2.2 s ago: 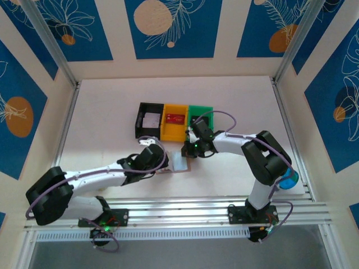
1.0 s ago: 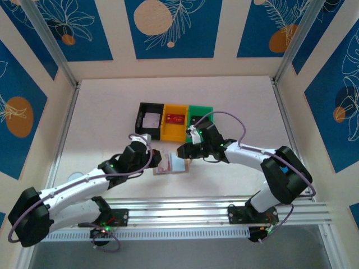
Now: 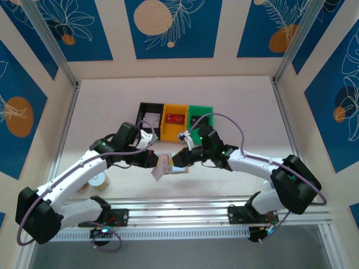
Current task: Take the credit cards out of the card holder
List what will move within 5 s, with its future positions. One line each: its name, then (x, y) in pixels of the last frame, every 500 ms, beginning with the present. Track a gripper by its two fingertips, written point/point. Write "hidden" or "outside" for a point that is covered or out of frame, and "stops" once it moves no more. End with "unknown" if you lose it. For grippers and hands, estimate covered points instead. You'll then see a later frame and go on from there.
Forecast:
pale pink card: (160, 168) (160, 169) (160, 170) (159, 169) (163, 165) (166, 161) (167, 159) (167, 160) (167, 162) (167, 163) (164, 153)
robot's left gripper: (158, 163)/(159, 163) (160, 163)/(160, 163) (159, 164)/(159, 164) (159, 163)/(159, 163) (158, 160)/(159, 160) (148, 159)/(156, 161) (151, 160)/(157, 158) (155, 158)/(159, 157) (159, 159)/(161, 159) (161, 160)/(161, 160) (161, 153)/(161, 153)
robot's right gripper: (169, 161)/(172, 158) (166, 168)/(169, 165) (166, 168)/(168, 165) (166, 167)/(167, 167) (168, 165)/(168, 165) (175, 158)/(175, 158) (176, 157)/(176, 156) (175, 158)/(175, 157) (174, 160)/(174, 160) (174, 160)/(174, 160) (176, 156)/(177, 155)

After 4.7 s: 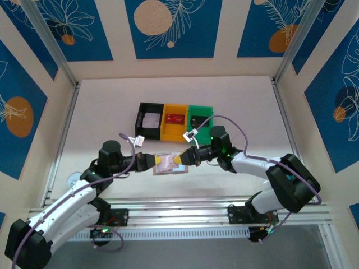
pale pink card: (167, 163) (163, 146) (149, 128) (149, 125) (149, 121) (149, 120) (150, 120) (151, 121) stops
robot's left gripper: (161, 160)/(161, 160) (157, 143)/(157, 143) (144, 125)/(144, 125) (143, 115)/(143, 115) (145, 115)/(145, 115) (147, 116)/(147, 116) (147, 118)/(147, 118) (147, 118)/(148, 118) (145, 115)/(148, 115) (143, 114)/(149, 113) (146, 147)/(154, 146)
robot's right gripper: (174, 160)/(174, 160) (179, 151)/(181, 150) (183, 148)/(188, 146) (183, 148)/(190, 145) (180, 152)/(187, 149) (176, 155)/(184, 151) (173, 156)/(181, 151) (172, 158)/(180, 152) stops

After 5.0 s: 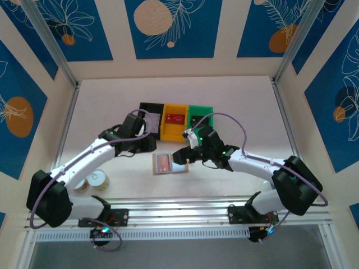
robot's left gripper: (146, 147)/(154, 146) (145, 164)/(153, 162) (148, 167)/(155, 165) (148, 169)/(156, 168) (147, 171)/(155, 169) stops
robot's right gripper: (172, 157)/(179, 153) (172, 157)/(177, 156) (169, 160)/(174, 159) (168, 161)/(172, 160) stops

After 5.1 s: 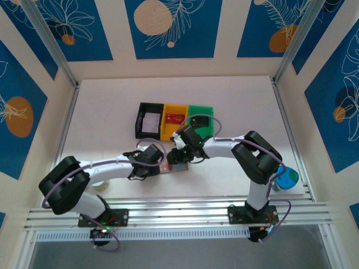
robot's right gripper: (168, 161)/(171, 161) (168, 161)/(171, 161) (168, 161)/(170, 161) (167, 161)/(169, 161) (167, 161)/(168, 161) (168, 161)/(168, 161) (169, 160)/(169, 160) (170, 159)/(170, 159) (173, 158)/(173, 158) (174, 157)/(174, 157) (175, 156)/(175, 156)

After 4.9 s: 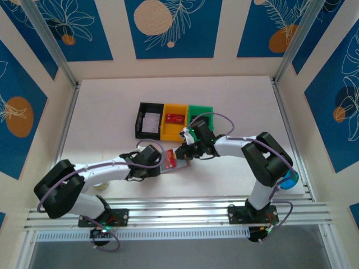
robot's left gripper: (147, 171)/(156, 170) (148, 172)/(157, 171) (148, 174)/(157, 172) (148, 175)/(157, 173) (148, 175)/(157, 173) (148, 174)/(157, 172) (148, 174)/(157, 172) (146, 172)/(156, 170) (144, 162)/(154, 160) (158, 158)/(165, 157) (162, 156)/(164, 156)
robot's right gripper: (175, 157)/(175, 157) (174, 157)/(175, 157) (172, 164)/(172, 163) (173, 162)/(173, 162) (175, 158)/(175, 158) (170, 160)/(171, 160) (168, 164)/(170, 164) (176, 160)/(176, 160) (172, 159)/(172, 159) (168, 162)/(168, 162) (167, 162)/(167, 162)

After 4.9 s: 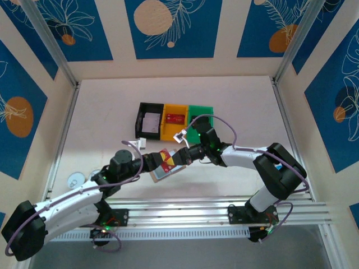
red card: (167, 160) (165, 160) (159, 168) (160, 176) (162, 177) (162, 177) (162, 178) (165, 168) (171, 153) (175, 137) (177, 120)
robot's left gripper: (162, 156)/(165, 156) (163, 156)/(163, 156) (159, 159)/(159, 159) (162, 170)/(162, 170) (165, 171)/(165, 171) (165, 171)/(165, 171) (165, 172)/(165, 172) (160, 165)/(165, 167) (142, 143)/(155, 151) (121, 141)/(141, 147) (115, 139)/(136, 142)
robot's right gripper: (167, 162)/(167, 162) (167, 163)/(168, 162) (172, 156)/(174, 155) (173, 156)/(175, 154) (169, 165)/(170, 163) (168, 169)/(168, 167) (168, 170)/(168, 169) (168, 169)/(168, 169) (176, 155)/(176, 155) (188, 135)/(188, 135) (183, 120)/(184, 120)

